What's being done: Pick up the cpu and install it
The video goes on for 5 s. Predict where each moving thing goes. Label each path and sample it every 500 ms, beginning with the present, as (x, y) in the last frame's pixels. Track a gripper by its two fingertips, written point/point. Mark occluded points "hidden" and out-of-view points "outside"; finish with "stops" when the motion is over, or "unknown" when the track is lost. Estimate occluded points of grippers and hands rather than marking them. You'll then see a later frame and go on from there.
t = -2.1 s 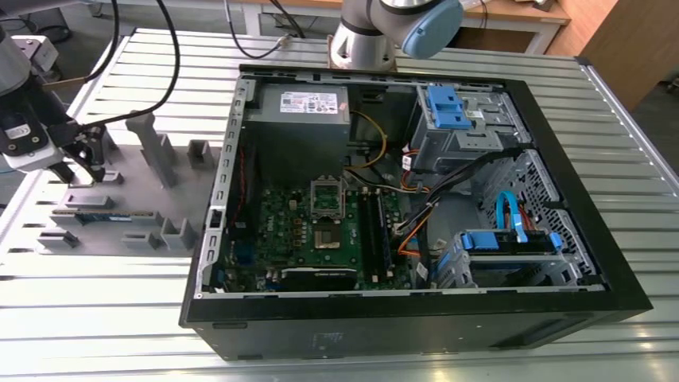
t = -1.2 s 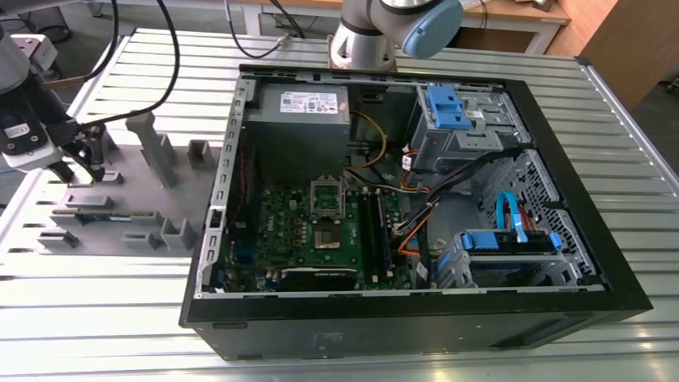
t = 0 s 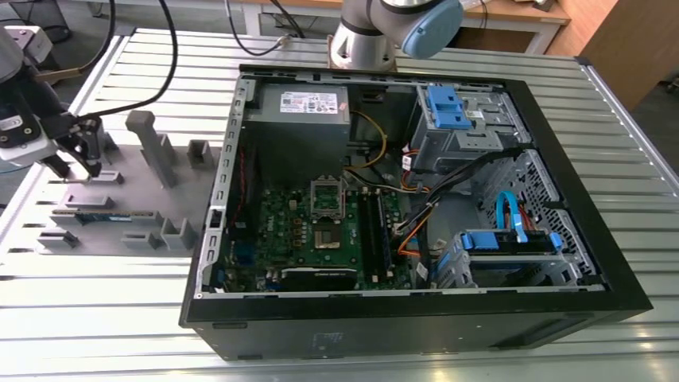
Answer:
silver CPU chip: (77, 172) (76, 170) (74, 168) (72, 166) (70, 163) (69, 161) (67, 159) (65, 157) (63, 156) (62, 153) (60, 151)
gripper: (101, 181)/(75, 183) (100, 179)/(73, 181) (99, 178)/(72, 179) (97, 176)/(70, 177) (95, 174)/(68, 175) (94, 172)/(66, 173) (92, 170)/(64, 171) (91, 168)/(62, 169) (89, 166)/(61, 167) (87, 163)/(59, 165) (86, 161)/(57, 163)

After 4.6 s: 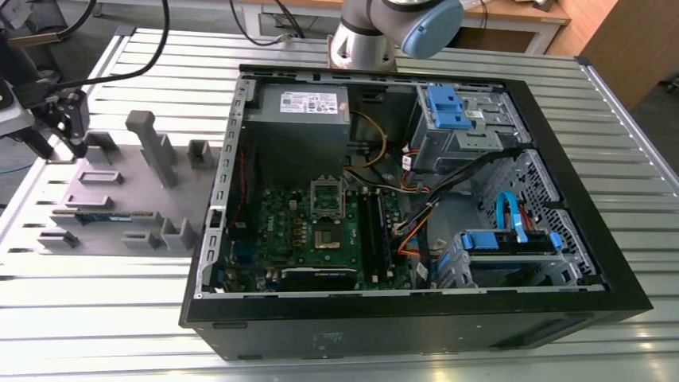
silver CPU chip: (62, 153) (60, 151) (58, 149) (56, 146) (54, 145) (53, 143) (51, 141) (49, 138) (47, 136) (45, 134) (43, 132)
gripper: (87, 163)/(58, 165) (85, 161)/(56, 162) (84, 159)/(54, 160) (82, 157)/(53, 158) (81, 155)/(51, 156) (79, 153)/(49, 155) (78, 151)/(48, 153) (76, 149)/(46, 151) (74, 147)/(44, 149) (73, 145)/(42, 146) (71, 143)/(40, 144)

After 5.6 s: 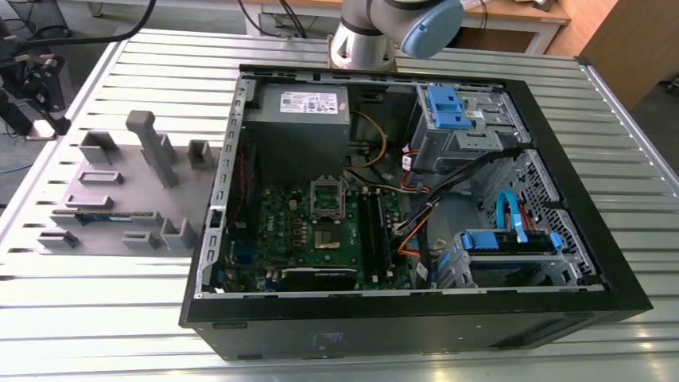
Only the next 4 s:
silver CPU chip: (41, 129) (40, 127) (38, 125) (36, 123) (34, 121) (33, 119) (30, 116) (28, 114) (25, 111)
gripper: (69, 140)/(38, 142) (68, 139)/(36, 140) (66, 137)/(35, 138) (65, 135)/(33, 137) (63, 133)/(31, 135) (62, 131)/(29, 132) (59, 128)/(27, 130) (57, 125)/(24, 127) (55, 122)/(21, 124)

